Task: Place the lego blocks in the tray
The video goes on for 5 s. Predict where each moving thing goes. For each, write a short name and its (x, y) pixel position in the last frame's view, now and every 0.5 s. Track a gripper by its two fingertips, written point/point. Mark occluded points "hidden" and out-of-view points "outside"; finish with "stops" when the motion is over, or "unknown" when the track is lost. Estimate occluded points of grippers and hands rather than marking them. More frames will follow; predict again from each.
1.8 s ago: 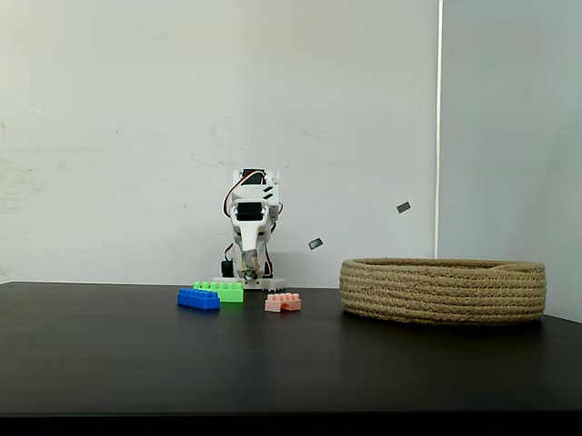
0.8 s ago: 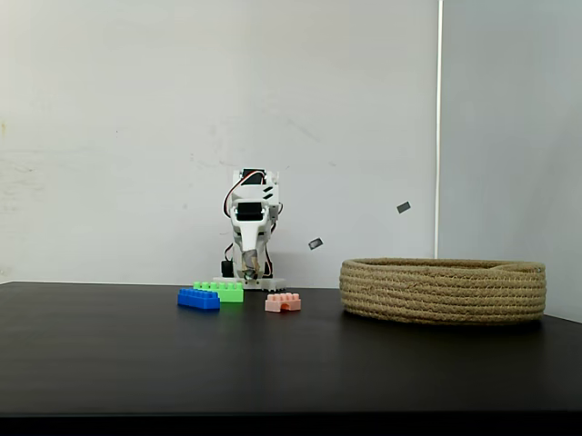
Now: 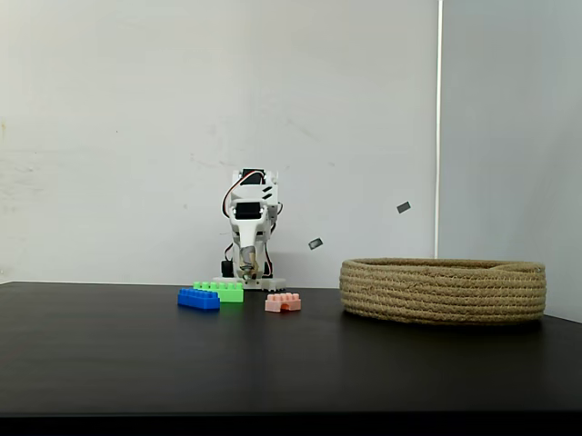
green lego block: (218, 292) (218, 292) (218, 292) (219, 291) (249, 260) (330, 206) hidden hidden hidden hidden hidden
gripper: (249, 268)/(248, 263) (243, 269)/(237, 250) (222, 285)/(215, 274) (217, 305)/(213, 301) (230, 279)/(230, 276) (326, 217)/(326, 209) (387, 252)/(388, 236) (312, 232)/(276, 203) (237, 275)/(178, 268) (224, 299)/(164, 293) (214, 313)/(167, 308)

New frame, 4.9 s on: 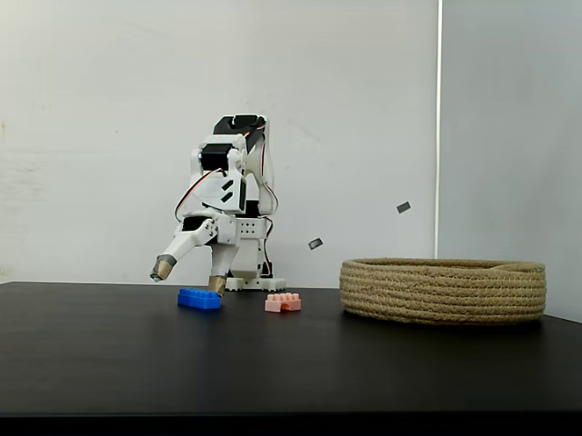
blue lego block: (198, 299) (223, 293) hidden hidden hidden hidden hidden hidden hidden hidden hidden
pink lego block: (283, 302) (283, 302) (283, 302) (283, 302) (283, 302) (283, 302) (283, 302) (283, 302) (279, 302) (285, 284) (342, 227)
gripper: (215, 307)/(156, 299) (217, 310)/(208, 308) (320, 223)/(316, 218) (371, 224)/(365, 213) (345, 240)/(340, 215) (264, 265)/(289, 249) (249, 297)/(271, 295) (255, 308)/(280, 308) (257, 315)/(285, 317) (266, 314)/(271, 314) (322, 238)/(321, 235)

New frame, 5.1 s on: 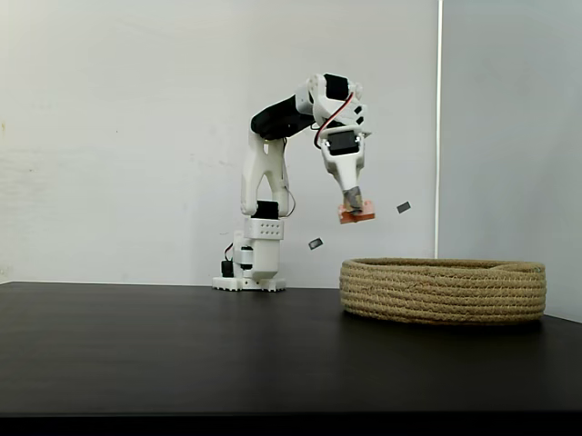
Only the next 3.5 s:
gripper: (353, 226)/(352, 221) (379, 226)/(372, 190) (301, 257)/(301, 257) (265, 279)/(265, 279) (262, 264)/(262, 264) (267, 264)/(267, 264) (269, 265)/(269, 265) (273, 265)/(273, 265)

